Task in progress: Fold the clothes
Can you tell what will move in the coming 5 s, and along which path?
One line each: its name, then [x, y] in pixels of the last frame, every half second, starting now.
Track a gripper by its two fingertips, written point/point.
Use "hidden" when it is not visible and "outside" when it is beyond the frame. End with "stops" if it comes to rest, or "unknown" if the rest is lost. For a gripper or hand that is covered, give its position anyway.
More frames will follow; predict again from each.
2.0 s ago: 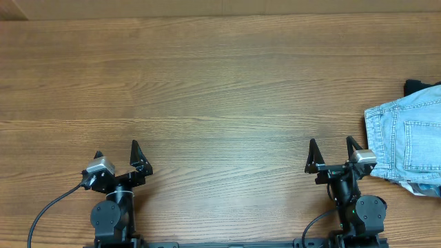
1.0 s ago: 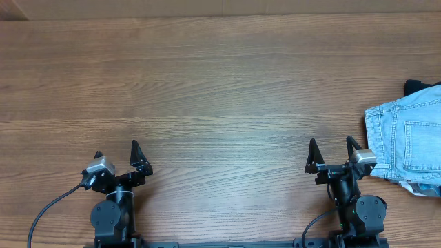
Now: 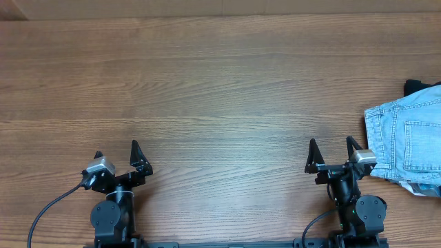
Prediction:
robot's right gripper: [312, 140]/[347, 138] [312, 140]/[347, 138] [313, 140]/[347, 138] [311, 139]/[347, 129] [337, 127]/[377, 129] [360, 95]/[403, 107] [361, 94]/[404, 106] [374, 96]/[417, 114] [375, 101]/[414, 118] [372, 111]/[409, 125] [363, 134]/[398, 142]

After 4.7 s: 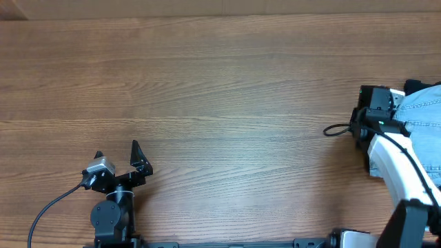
light blue denim shorts: [411, 136] [411, 128] [412, 121] [392, 112] [327, 106] [261, 114] [244, 117] [237, 118] stops
darker blue jeans: hidden hidden hidden hidden [400, 139] [373, 132] [367, 131] [367, 131] [367, 131] [379, 134] [400, 143]
robot's right gripper: [368, 122]/[404, 134] [365, 142]/[397, 148] [391, 137]/[392, 137] [337, 85]/[338, 85] [246, 99]/[246, 99] [199, 116]/[199, 116] [200, 107]/[231, 104] [357, 101]/[381, 129] [346, 115]/[356, 148] [371, 124]/[371, 124] outside

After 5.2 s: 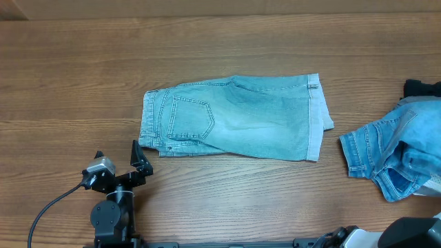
light blue denim shorts: [237, 118] [237, 118] [237, 118] [237, 118] [237, 118] [237, 118] [237, 118] [241, 116] [246, 115] stops
robot's left gripper: [102, 152]/[135, 141] [102, 152]/[135, 141] [102, 152]/[135, 141] [129, 126]/[165, 135] [166, 119]/[195, 130] [164, 119]/[193, 129] [164, 120]/[193, 130] [165, 123]/[193, 133] [165, 123]/[193, 134] [167, 133]/[194, 136] [152, 136]/[181, 133]
robot's right gripper: outside [321, 92]/[352, 108] [311, 112]/[340, 131] [296, 140]/[326, 157] [302, 128]/[328, 143] [297, 131]/[322, 142] [309, 137]/[309, 138] [331, 113]/[331, 113] [326, 95]/[357, 106] [315, 102]/[343, 110] [314, 102]/[343, 110]

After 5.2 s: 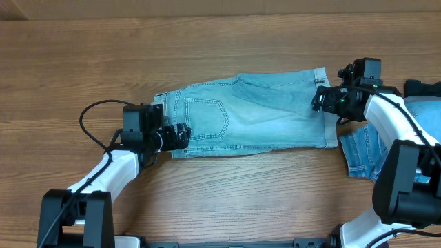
light blue denim shorts: [247, 114] [252, 112] [247, 113] [215, 119] [215, 120] [215, 121] [221, 119] [225, 119] [197, 127] [168, 132] [159, 131]
robot's left gripper: [162, 133]/[189, 131] [173, 129]/[197, 126] [152, 132]/[175, 123] [129, 140]/[152, 126] [124, 137]/[149, 124] [121, 124]/[147, 113] [122, 126]/[148, 116] [122, 128]/[149, 118] [123, 130]/[149, 120] [114, 125]/[143, 115] [78, 115]/[113, 100]
robot's right gripper: [314, 102]/[343, 110] [312, 105]/[339, 113] [319, 111]/[319, 111] [283, 120]/[292, 122] [296, 104]/[325, 109] [283, 119]/[308, 123] [296, 120]/[296, 120] [285, 105]/[285, 105] [213, 129]/[213, 129] [155, 124]/[155, 124] [127, 112]/[153, 111]

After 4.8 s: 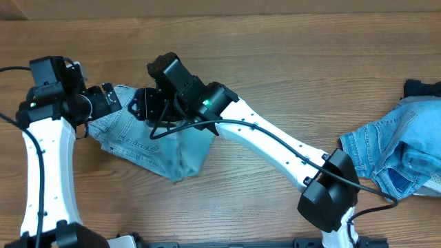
robot's left gripper: [84, 113]/[117, 98] [81, 114]/[115, 100] [83, 111]/[118, 101] [171, 100]/[196, 106] [161, 96]/[188, 103] [162, 102]/[188, 109] [167, 114]/[190, 120] [164, 114]/[188, 120] [177, 116]/[178, 116] [153, 107]/[154, 107] [128, 112]/[138, 112]
robot's right gripper: [133, 108]/[150, 110] [188, 78]/[221, 85] [172, 118]/[205, 122] [301, 63]/[326, 85] [299, 65]/[326, 84] stops

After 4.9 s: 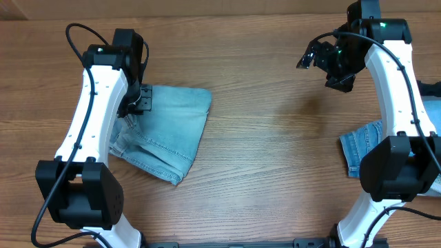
light blue denim shorts: [154, 131] [155, 130] [155, 130] [155, 130] [155, 130] [156, 130] [157, 131] [183, 132] [196, 133] [154, 131] [98, 129]
robot's left gripper: [132, 112]/[137, 112] [97, 115]/[127, 111] [127, 99]/[138, 99] [77, 108]/[103, 99] [71, 115]/[97, 101] [81, 105]/[94, 99] [106, 122]/[108, 121] [145, 128]/[145, 128] [201, 98]/[204, 99] [208, 127]/[208, 127] [105, 99]/[107, 98]
robot's right gripper: [299, 67]/[326, 85] [300, 69]/[328, 86] [300, 69]/[328, 86] [186, 134]/[187, 134] [174, 155]/[174, 155] [231, 125]/[231, 125] [274, 106]/[274, 106] [276, 107]/[276, 107] [316, 99]/[324, 104] stops

